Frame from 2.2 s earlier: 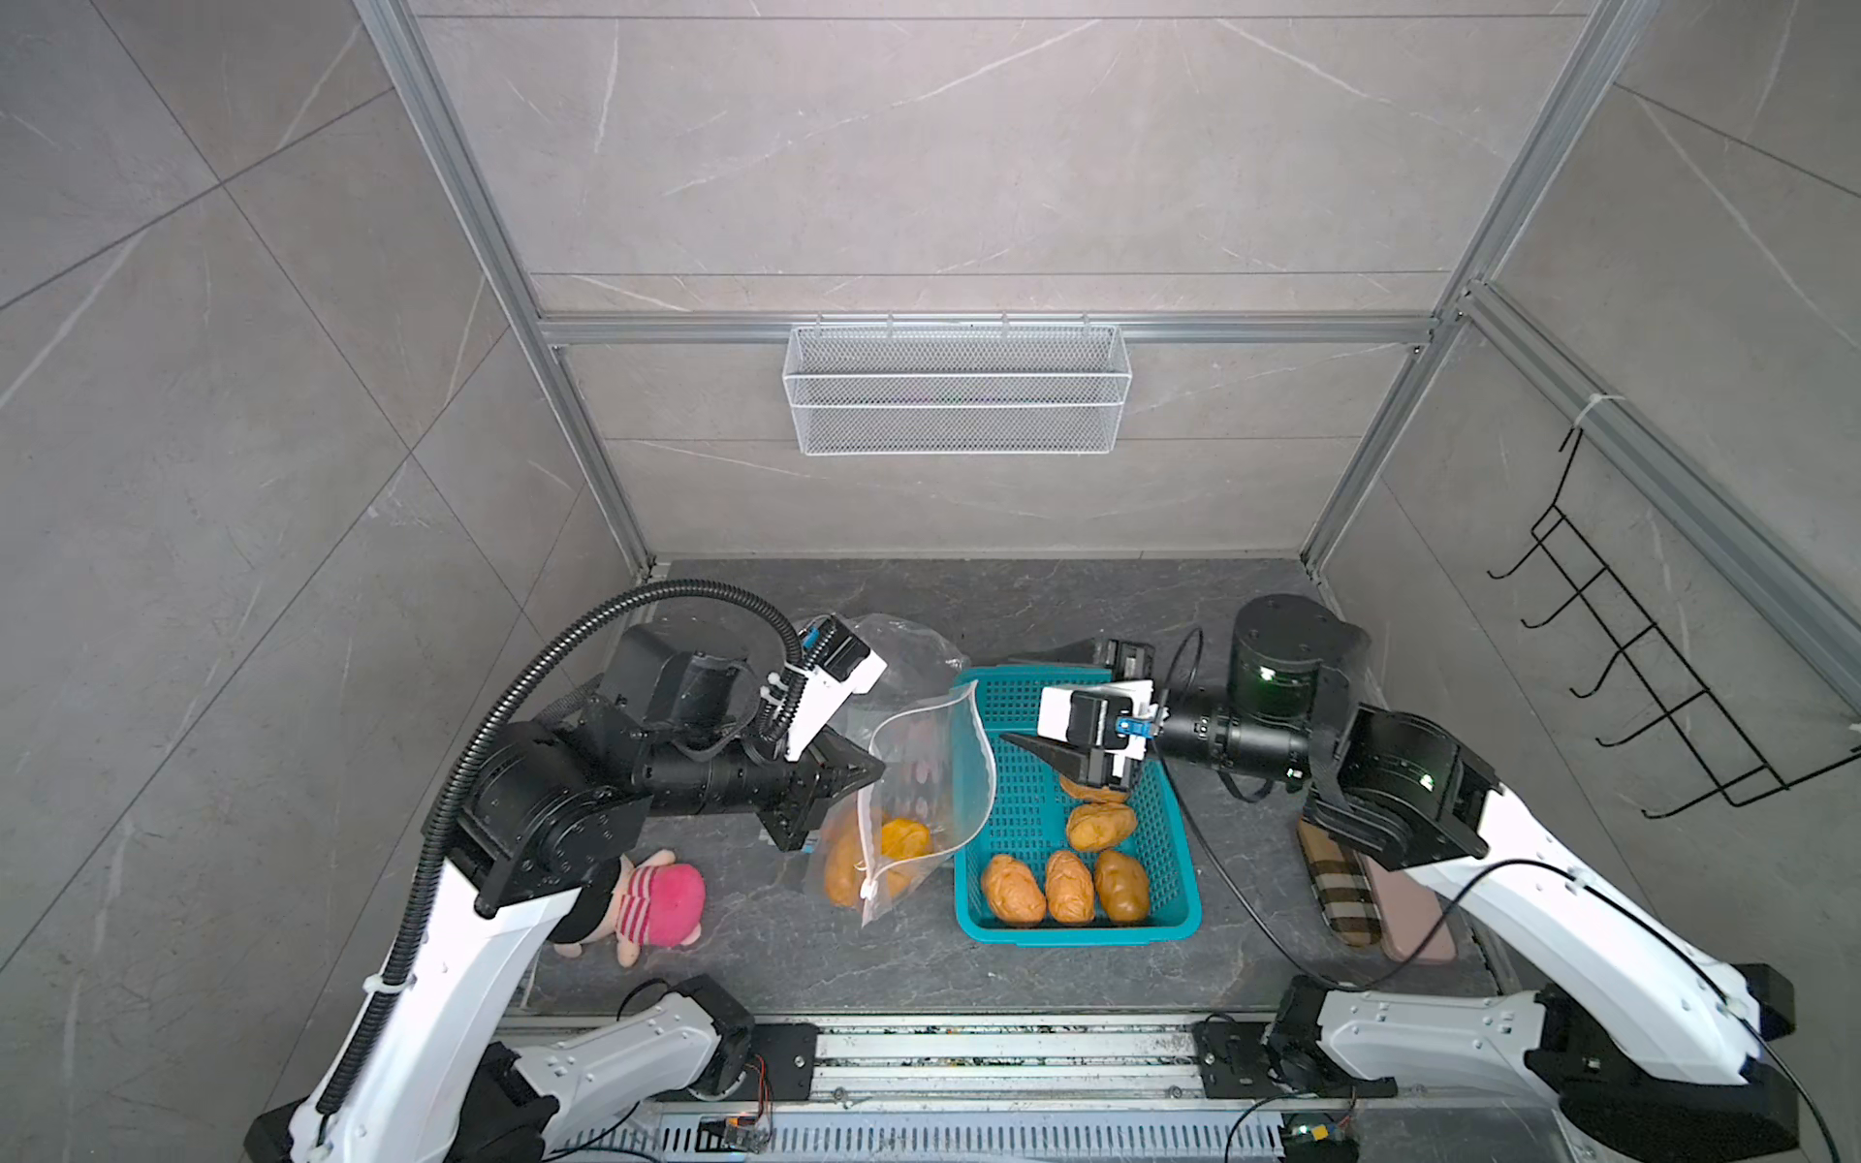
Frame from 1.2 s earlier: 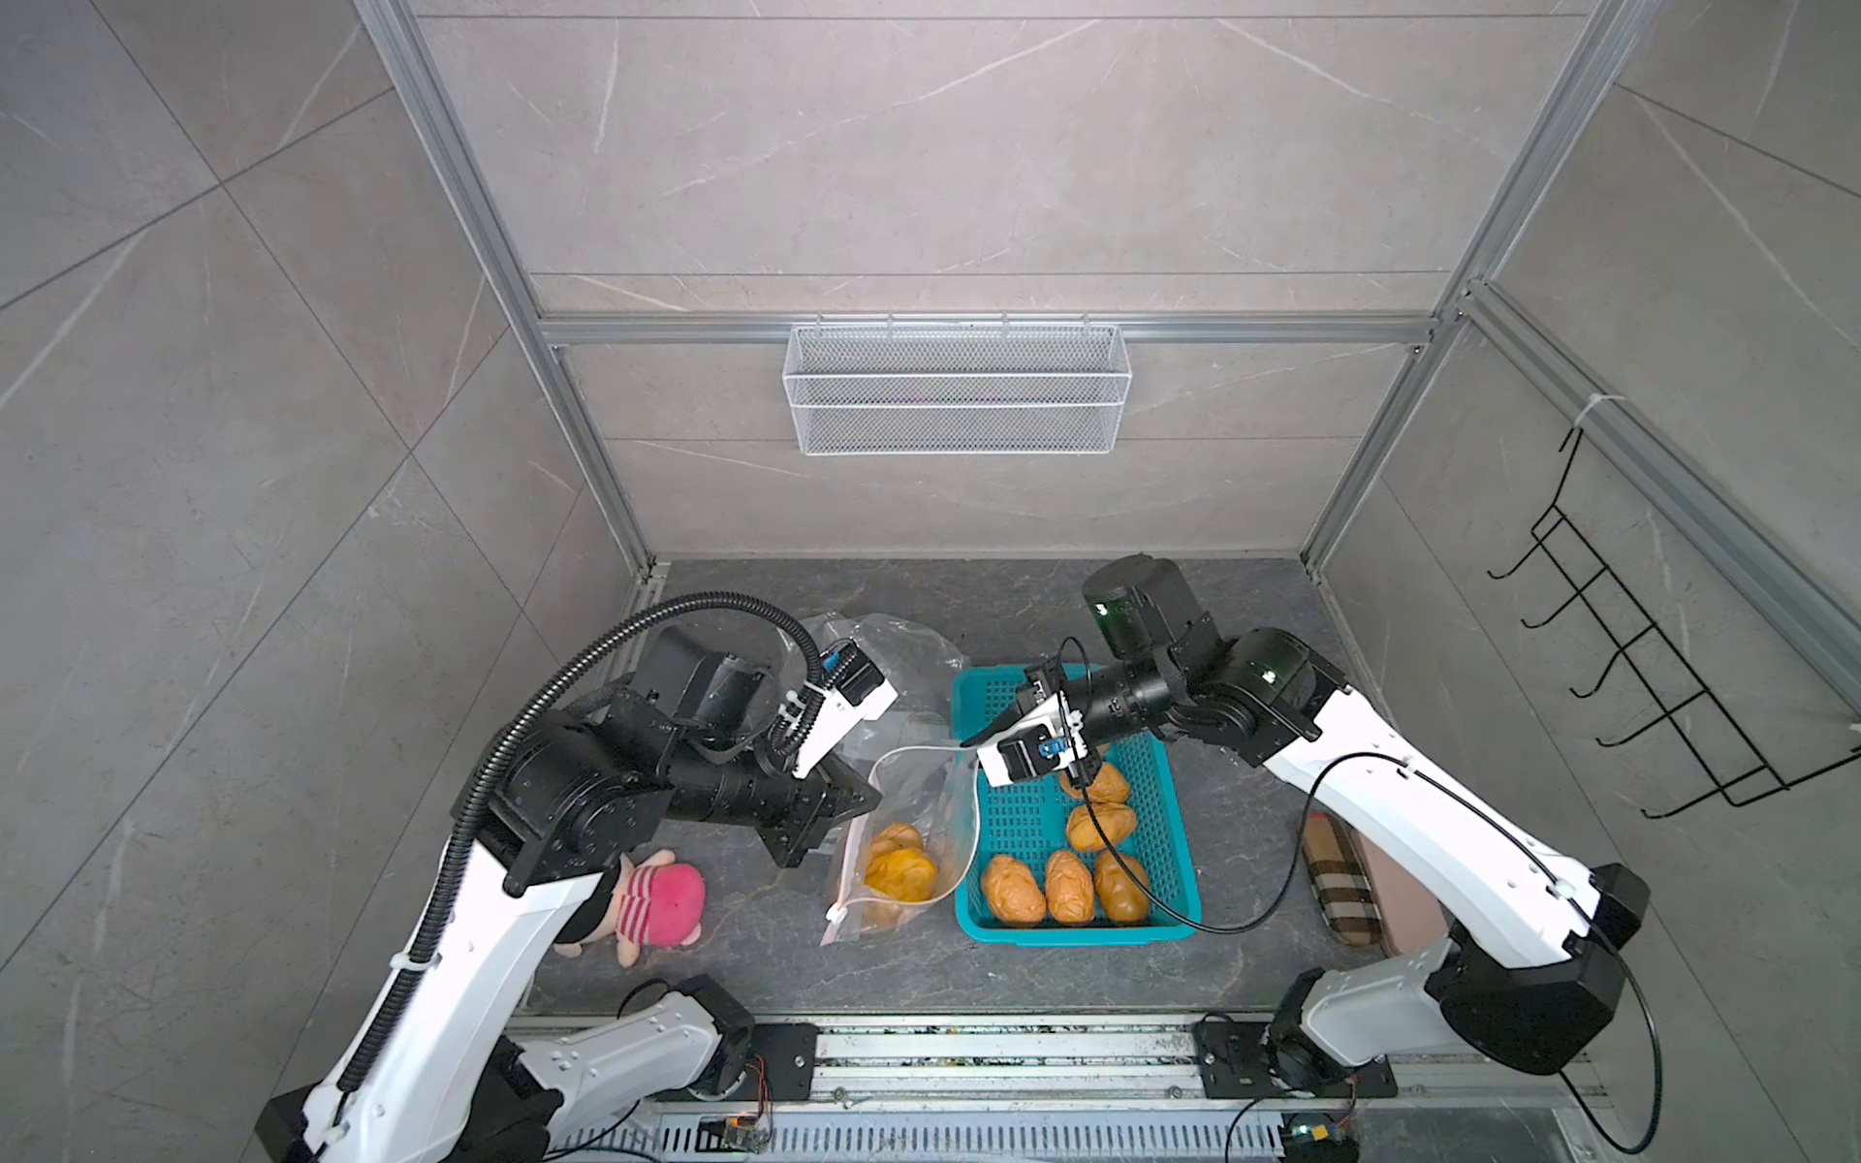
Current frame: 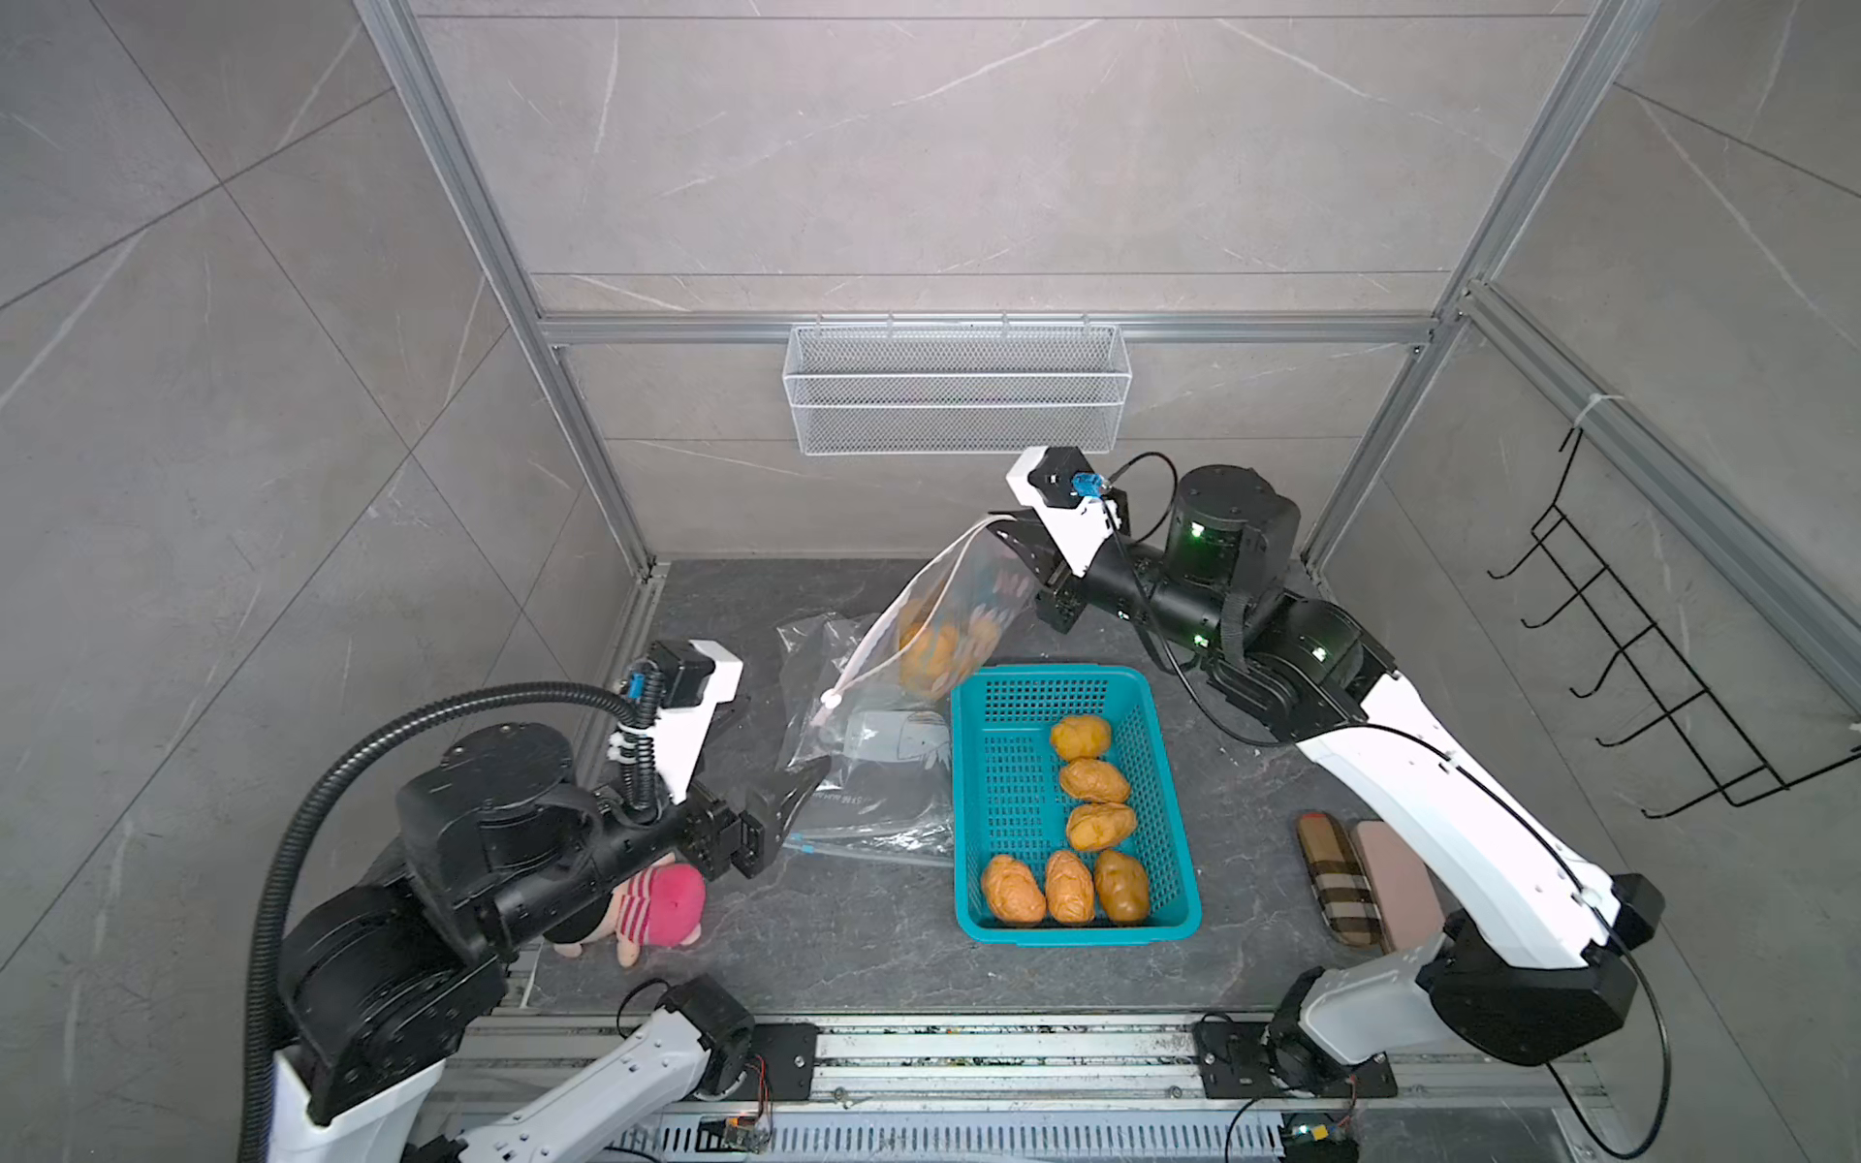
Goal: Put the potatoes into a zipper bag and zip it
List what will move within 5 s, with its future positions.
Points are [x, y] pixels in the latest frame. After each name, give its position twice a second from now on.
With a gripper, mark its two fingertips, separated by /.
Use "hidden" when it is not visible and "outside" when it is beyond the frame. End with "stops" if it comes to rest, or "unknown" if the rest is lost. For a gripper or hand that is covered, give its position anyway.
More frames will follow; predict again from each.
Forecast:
pink-dotted zipper bag with potatoes: [930, 631] [1053, 724] [1060, 744] [1068, 765] [1076, 785] [1071, 798] [1067, 808] [1067, 807] [1067, 807] [1067, 808] [1065, 762]
robot's left gripper: [760, 703]/[832, 759] [858, 746]/[914, 791] [915, 779]/[954, 795] [891, 764]/[931, 778] [909, 763]/[945, 799] [902, 757]/[936, 798] [923, 781]/[934, 800] [918, 787]/[928, 805] [912, 802]/[918, 813] [916, 807]/[917, 808] [924, 713]/[926, 714]
robot's right gripper: [986, 520]/[987, 518] [1081, 587]/[1083, 586] [1069, 603]/[1071, 602] [1087, 628]/[1088, 627] [1121, 700]/[1122, 698] [1128, 733]/[1129, 731] [1126, 750]/[1128, 748] [1127, 746]/[1128, 744] [1131, 746]/[1132, 744] [1131, 747]/[1132, 745] [1125, 731]/[1168, 664]

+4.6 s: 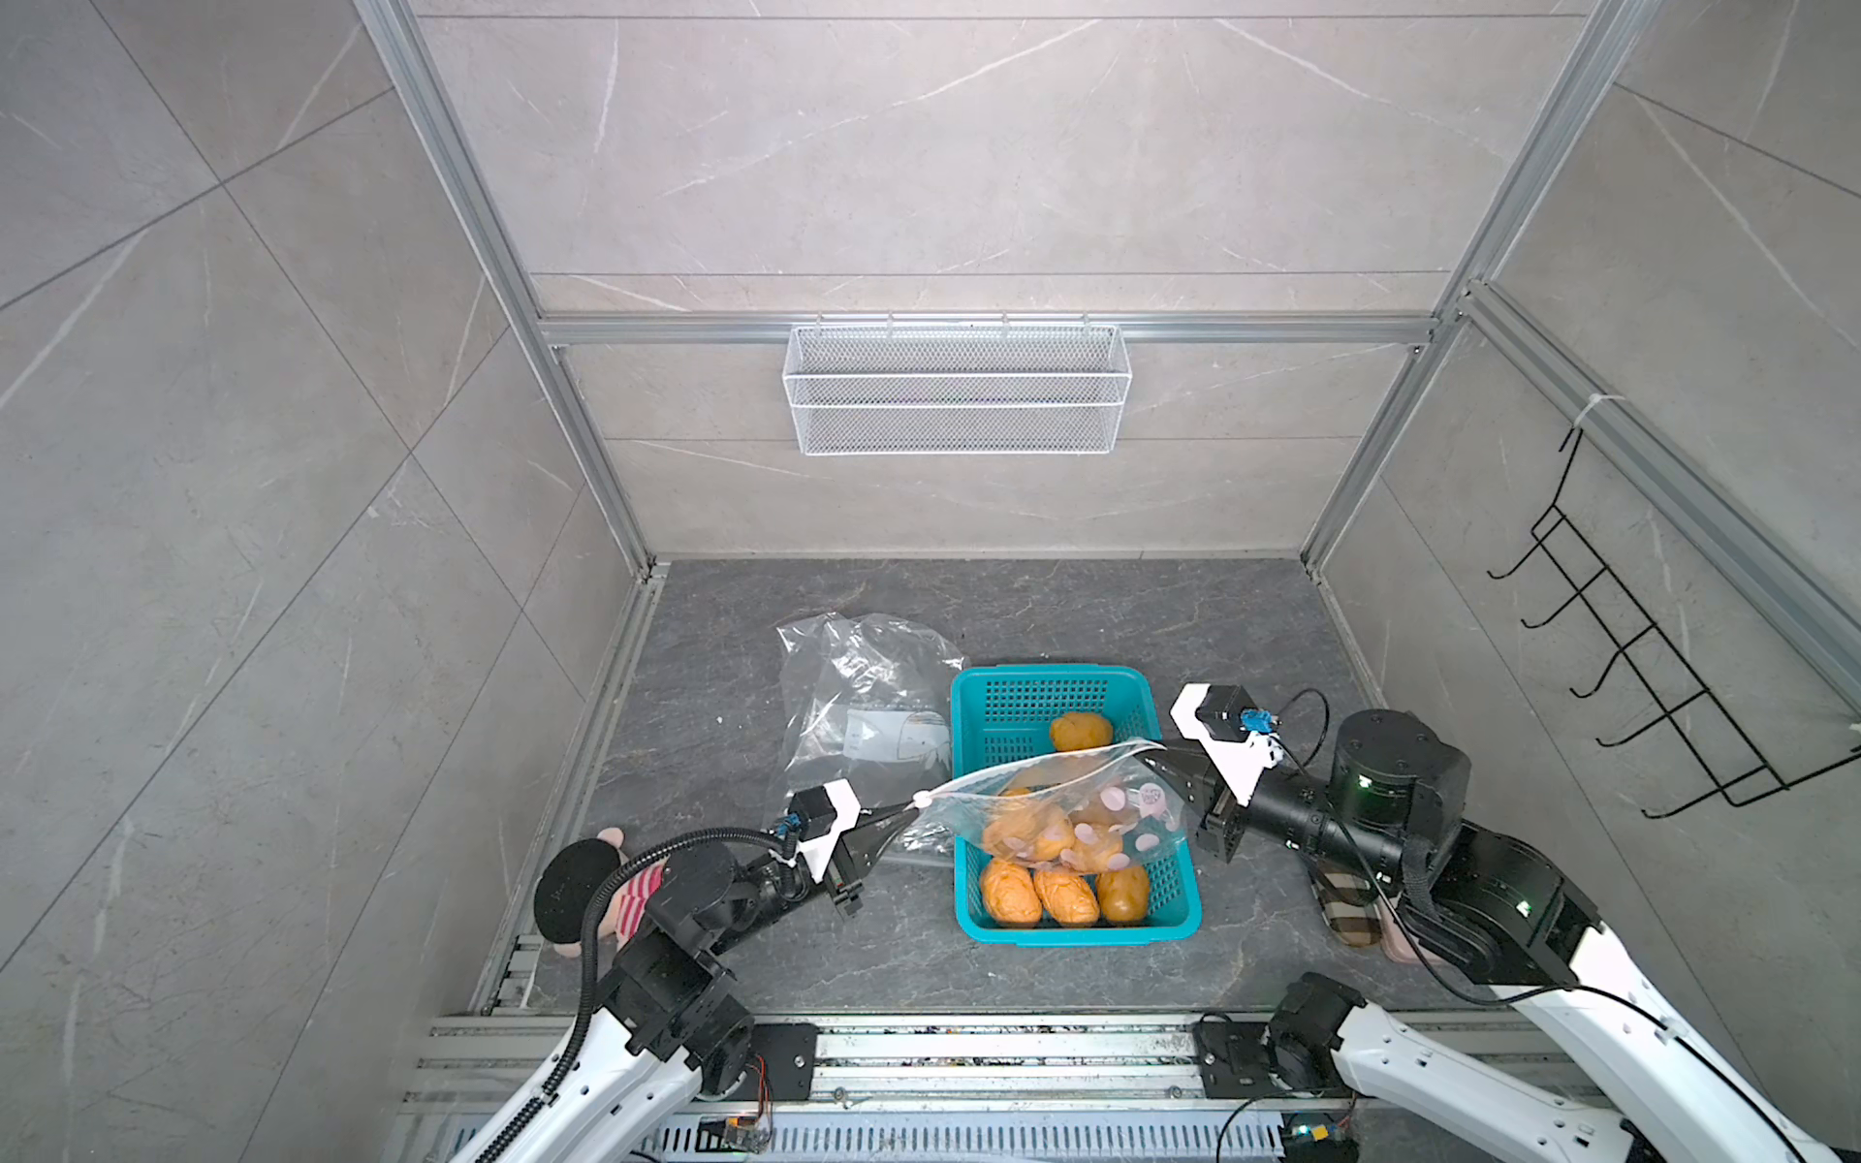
pink-dotted zipper bag with potatoes: [1067, 808] [1064, 750] [1044, 779] [1037, 800] [1038, 807] [1038, 812] [1033, 794] [991, 783] [931, 791] [919, 802] [898, 800]
robot's left gripper: [916, 805]/[916, 807] [925, 675]/[927, 676] [975, 682]/[975, 684] [984, 704]/[985, 706] [981, 700]/[982, 702] [982, 705]/[983, 707] [973, 702]/[974, 704] [938, 679]/[939, 681] [896, 691]/[897, 693] [865, 695]/[866, 696] [835, 700]/[837, 702]
robot's right gripper: [1130, 748]/[1132, 745] [1138, 706]/[1185, 636] [1115, 721]/[1148, 651] [1038, 717]/[1055, 657] [1000, 735]/[1001, 676] [992, 718]/[992, 694] [986, 700]/[986, 690] [968, 679]/[968, 668] [970, 702]/[970, 692] [982, 725]/[982, 715] [1000, 727]/[1000, 716]

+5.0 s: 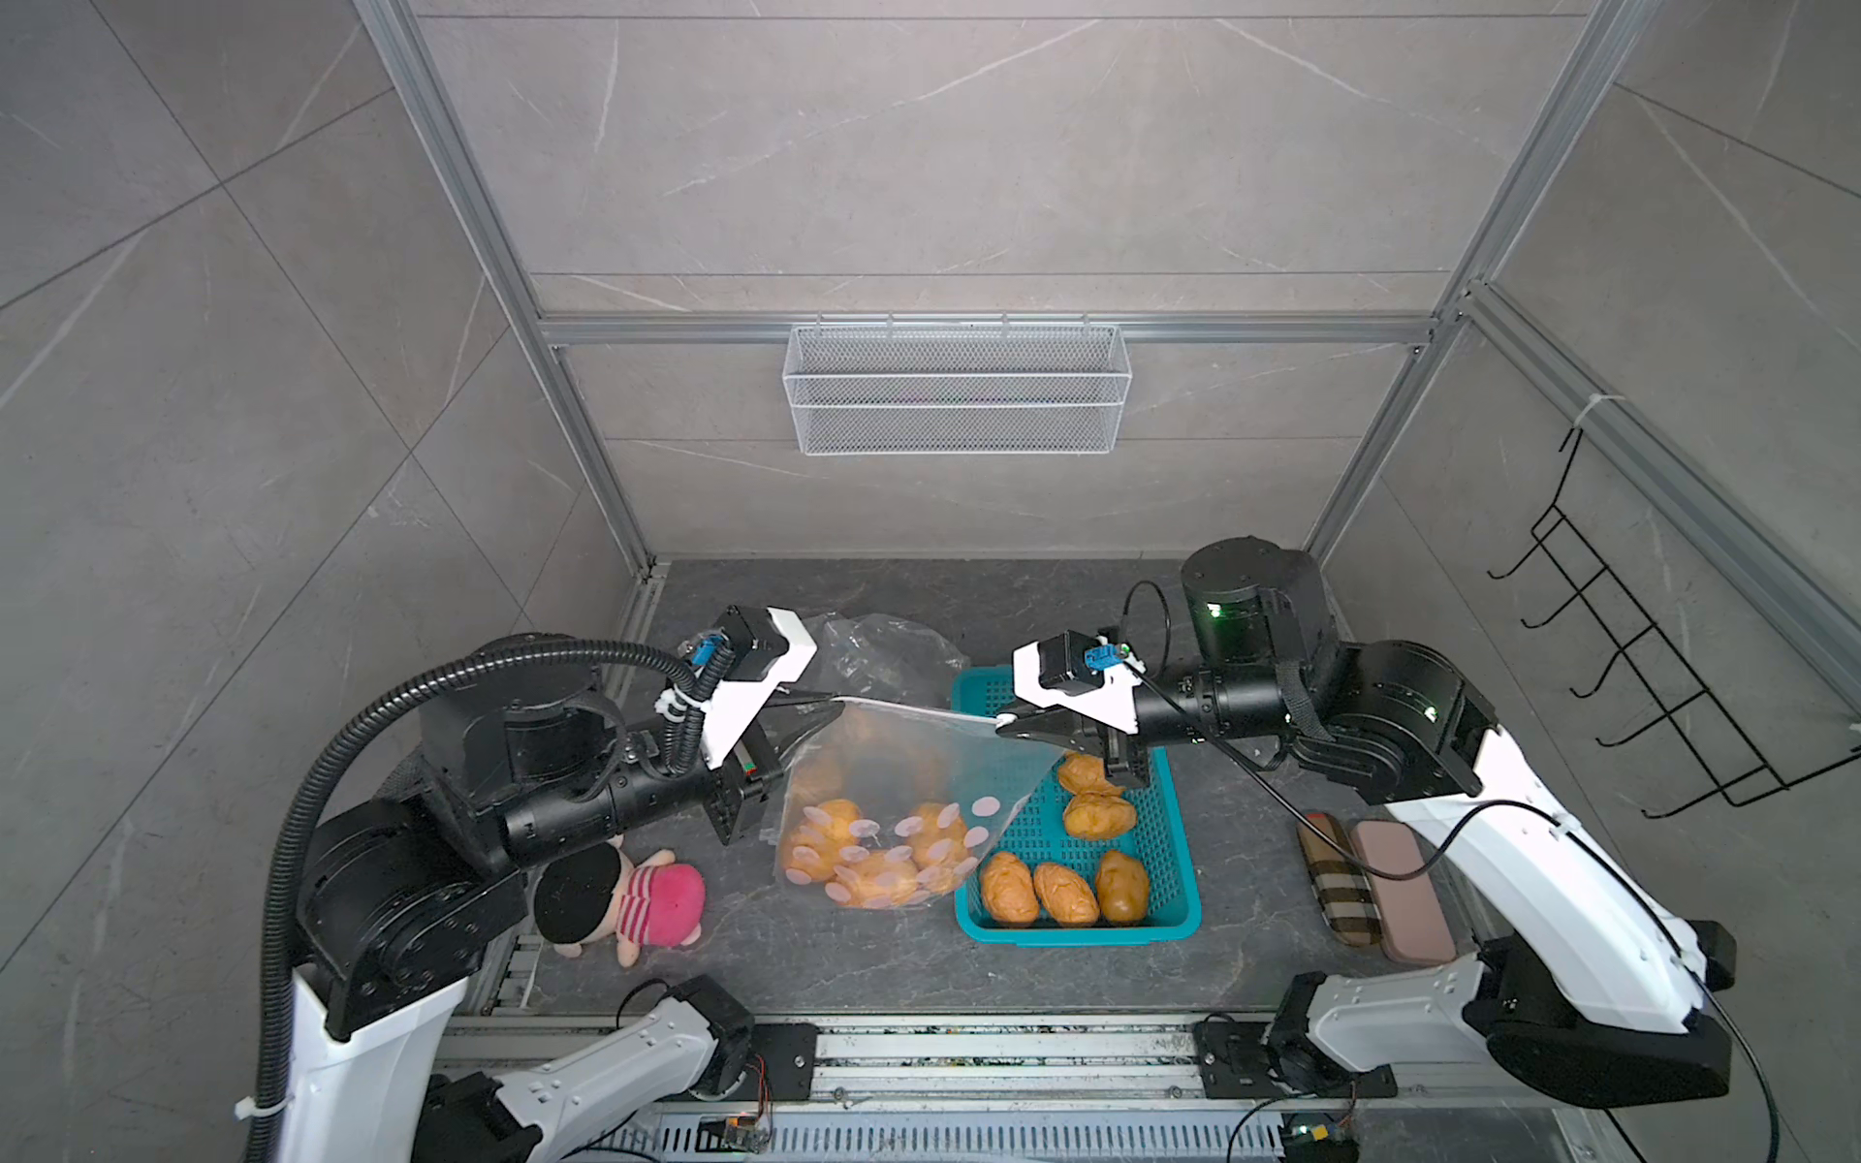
pink-dotted zipper bag with potatoes: [898, 800] [897, 800] [895, 800] [893, 802] [890, 802] [977, 792] [1030, 630] [1127, 592] [1216, 635] [1163, 640] [1168, 642]
robot's left gripper: [835, 700]/[837, 702] [817, 696]/[818, 698] [813, 696]/[814, 698] [810, 698]/[811, 700] [810, 699]/[812, 700] [787, 660]/[841, 727] [805, 735]/[856, 789] [848, 775]/[893, 817] [851, 793]/[894, 832] [852, 799]/[895, 834] [832, 796]/[880, 822]
robot's right gripper: [1000, 727]/[1000, 717] [1026, 731]/[1026, 720] [1049, 739]/[1049, 727] [1064, 742]/[1065, 732] [1068, 747]/[1069, 736] [1039, 679]/[1042, 669] [1075, 516]/[1082, 509] [1266, 406]/[1275, 403] [1185, 622]/[1191, 619] [1150, 659]/[1156, 658] [1134, 640]/[1176, 629]

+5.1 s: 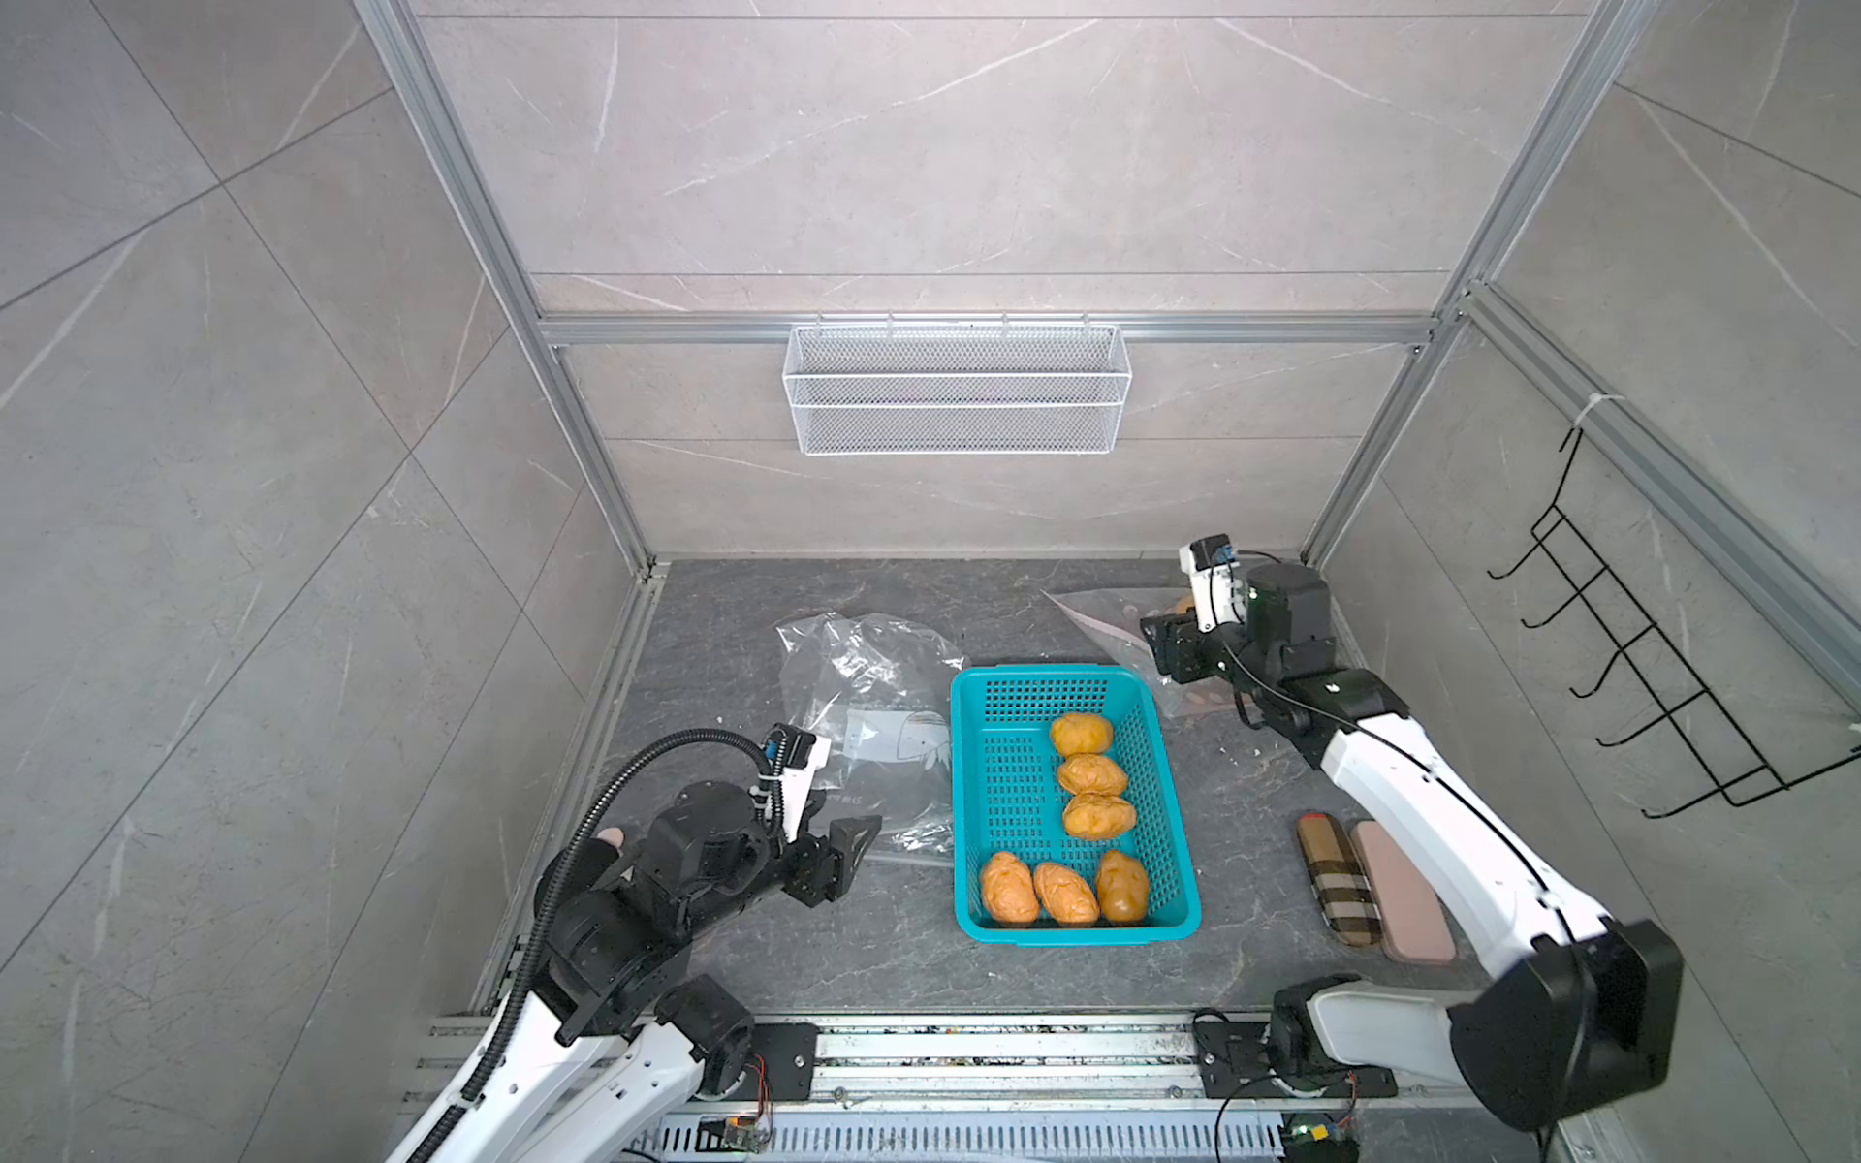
robot's left gripper: [828, 797]/[878, 821] [825, 778]/[880, 795] [842, 792]/[868, 839] [857, 815]/[866, 852] [857, 840]/[863, 876] [861, 841]/[864, 858] [864, 839]/[864, 840] [863, 815]/[868, 835] [868, 823]/[874, 852] [870, 825]/[875, 847] [869, 825]/[869, 827]
robot's right gripper: [1141, 624]/[1185, 614] [1153, 674]/[1189, 664] [1142, 713]/[1172, 703] [1131, 725]/[1157, 716] [1116, 730]/[1142, 723] [1110, 729]/[1136, 722] [1105, 734]/[1131, 727] [1104, 739]/[1130, 732] [1099, 745]/[1126, 737] stops

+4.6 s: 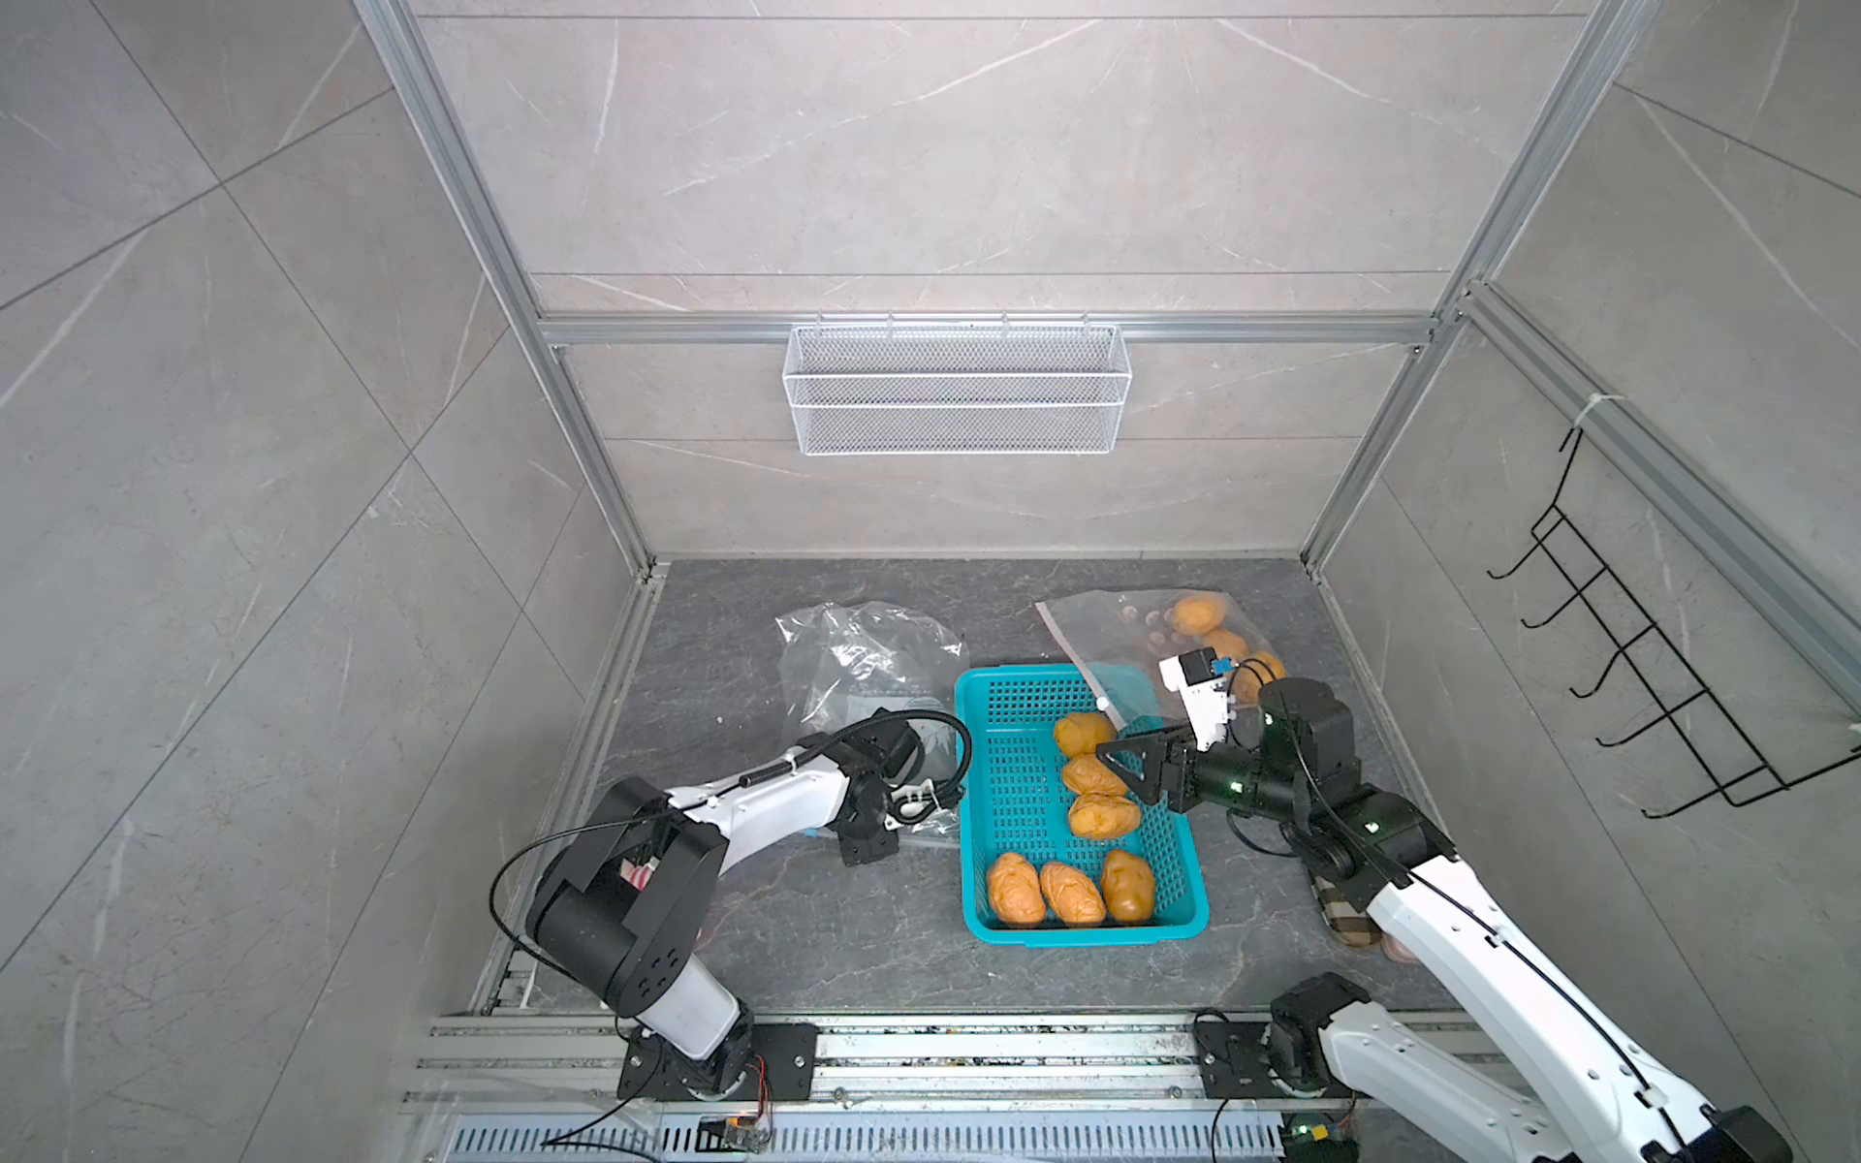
clear zipper bag with blue slider: [869, 724] [868, 716] [867, 707] [866, 701] [866, 701] [866, 696] [857, 682] [830, 649] [834, 669] [855, 724] [852, 718]
plain clear zipper bag: [866, 727] [865, 719] [864, 710] [864, 704] [864, 704] [864, 699] [854, 691] [829, 706] stops
robot's left gripper: [870, 825]/[874, 844] [869, 823]/[869, 825] [864, 807]/[867, 816] [862, 791]/[869, 812] [861, 796]/[869, 818] [864, 804]/[864, 807] [852, 778]/[852, 779] [774, 679]/[775, 679] [762, 687]/[764, 688] [906, 734]/[908, 734] [910, 725]/[911, 725]
robot's right gripper: [1097, 750]/[1124, 741] [1095, 755]/[1123, 744] [1096, 759]/[1124, 747] [1095, 761]/[1122, 748] [1092, 764]/[1119, 750] [1091, 765]/[1118, 750] [1091, 766]/[1118, 751] [1086, 752]/[1113, 738] [1036, 742]/[1060, 726] [926, 750]/[957, 730] [911, 718]/[942, 699]

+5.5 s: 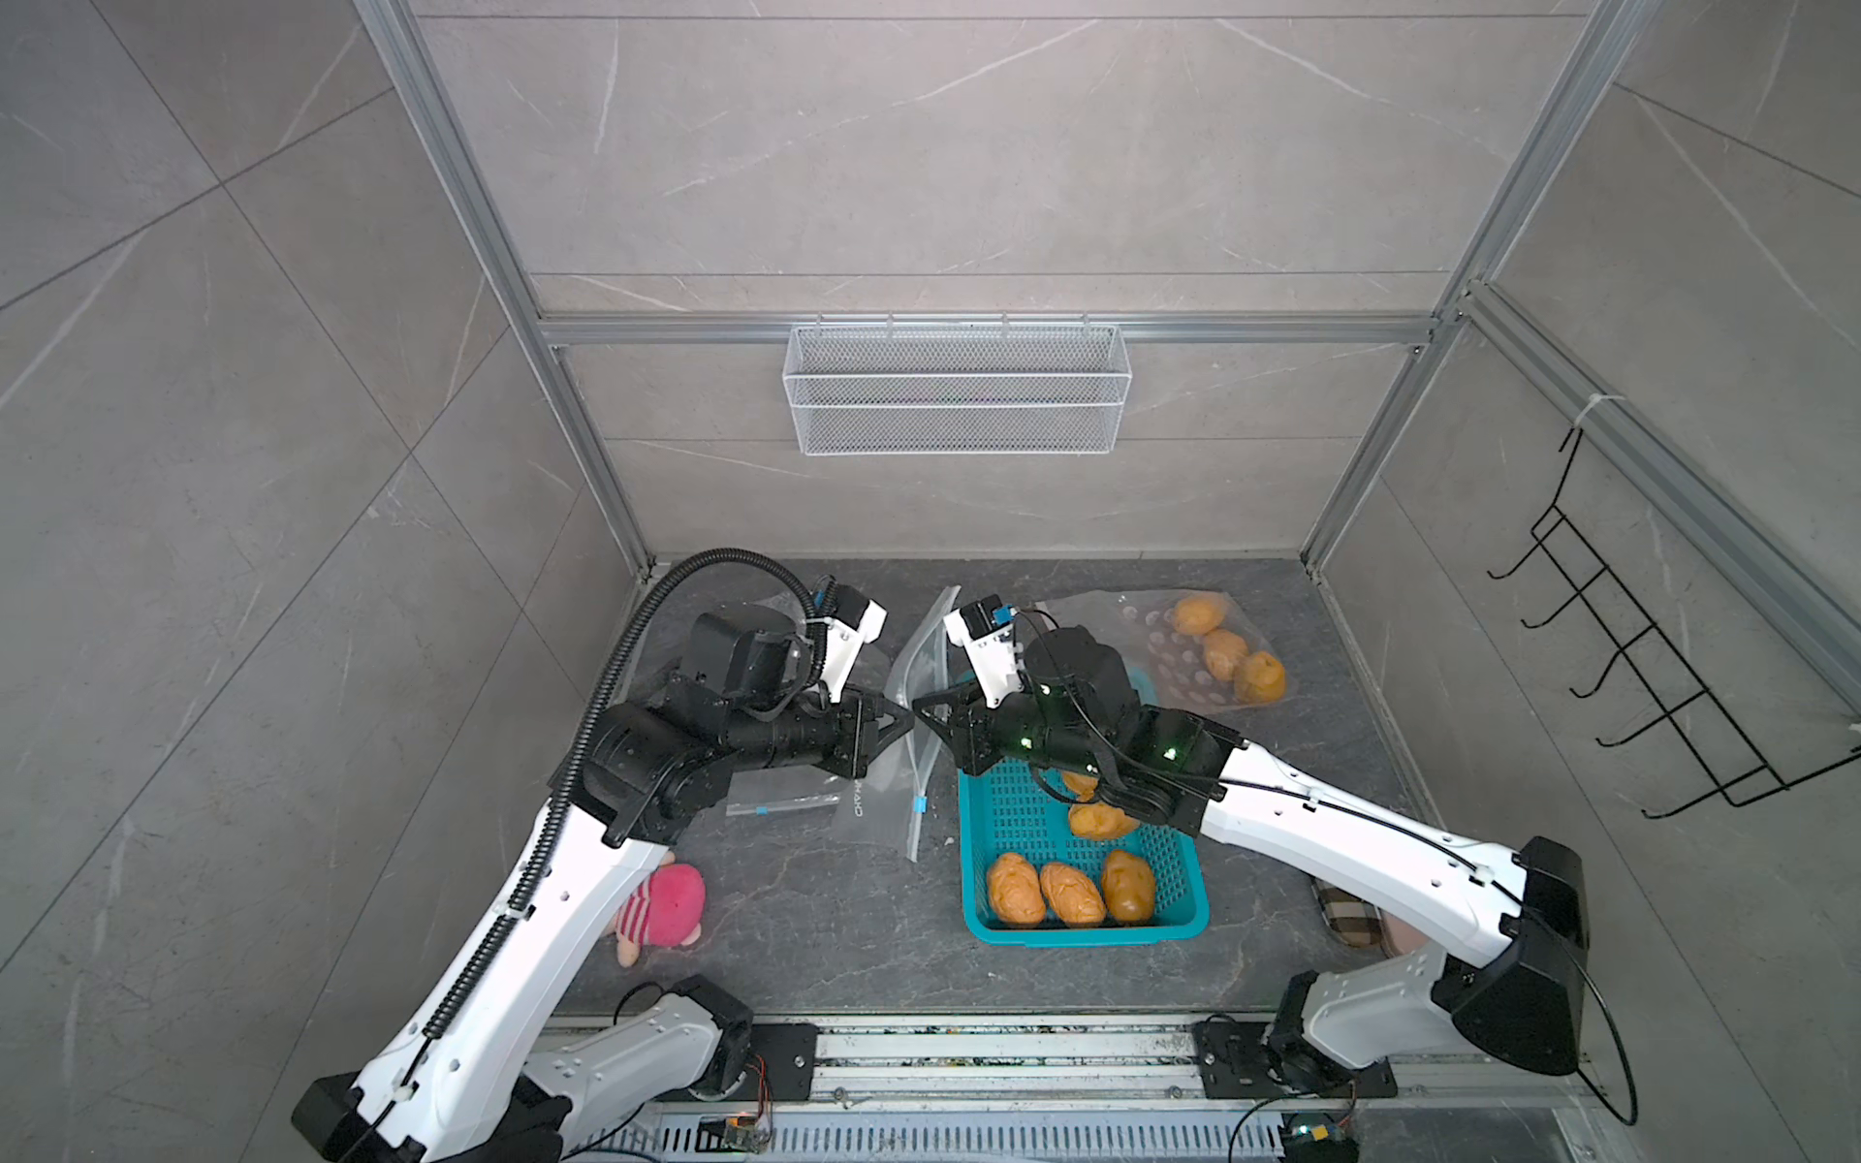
clear zipper bag with blue slider: [878, 724] [878, 728] [864, 732] [863, 730] [859, 728] [849, 730] [852, 730] [827, 715] [787, 705] [847, 763] [863, 763]
robot's left gripper: [910, 721]/[912, 721] [881, 720]/[901, 724] [889, 725]/[926, 732] [892, 723]/[929, 728] [891, 721]/[921, 725] [861, 714]/[890, 717] [884, 706]/[901, 707] [864, 698]/[866, 698] [721, 628]/[723, 628] [902, 760]/[904, 761] [939, 752]/[941, 752]
robot's right gripper: [913, 706]/[922, 701] [904, 713]/[906, 712] [897, 722]/[898, 721] [899, 719]/[900, 718] [900, 719]/[901, 718] [902, 721]/[903, 720] [904, 722]/[905, 721] [884, 728]/[919, 703] [950, 702]/[995, 660] [957, 753]/[1002, 715] [936, 766]/[981, 735]

